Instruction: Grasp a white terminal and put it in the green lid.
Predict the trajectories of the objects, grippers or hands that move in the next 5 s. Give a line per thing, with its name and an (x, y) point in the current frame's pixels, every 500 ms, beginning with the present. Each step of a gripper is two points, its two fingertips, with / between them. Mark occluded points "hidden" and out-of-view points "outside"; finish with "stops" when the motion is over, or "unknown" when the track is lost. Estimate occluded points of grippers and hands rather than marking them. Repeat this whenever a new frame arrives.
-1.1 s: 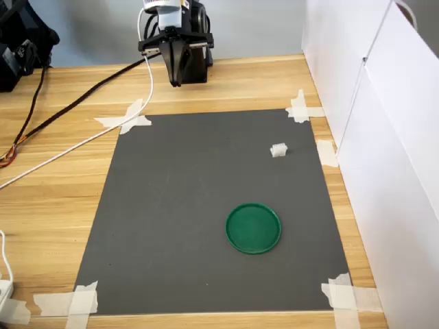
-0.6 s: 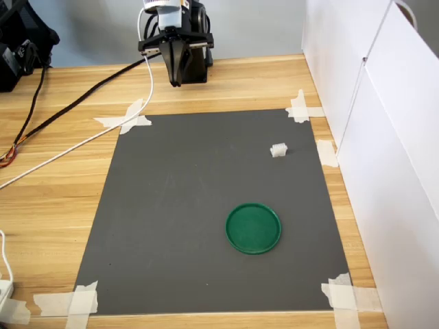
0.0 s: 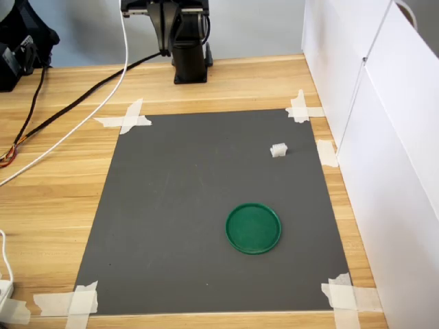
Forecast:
gripper: (167, 57)/(167, 57) (167, 93)/(167, 93) (228, 97)/(228, 97) (248, 106)/(248, 106) (263, 93)/(262, 95) (284, 91)/(274, 115) (286, 110)/(276, 138) (281, 125)/(271, 152) (283, 133)/(272, 160) (281, 138)/(272, 159) (277, 146)/(275, 151)

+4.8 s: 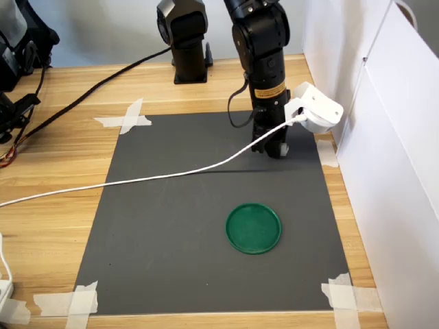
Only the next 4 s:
white terminal: (281, 149) (276, 150) (268, 170) (257, 200) (249, 217) stops
gripper: (279, 144)/(274, 154) (272, 143)/(270, 147) (262, 158)/(258, 163) (251, 199)/(247, 204) (247, 208)/(239, 219) (266, 189)/(246, 209) (241, 95)/(240, 95) outside (182, 24)/(182, 24)

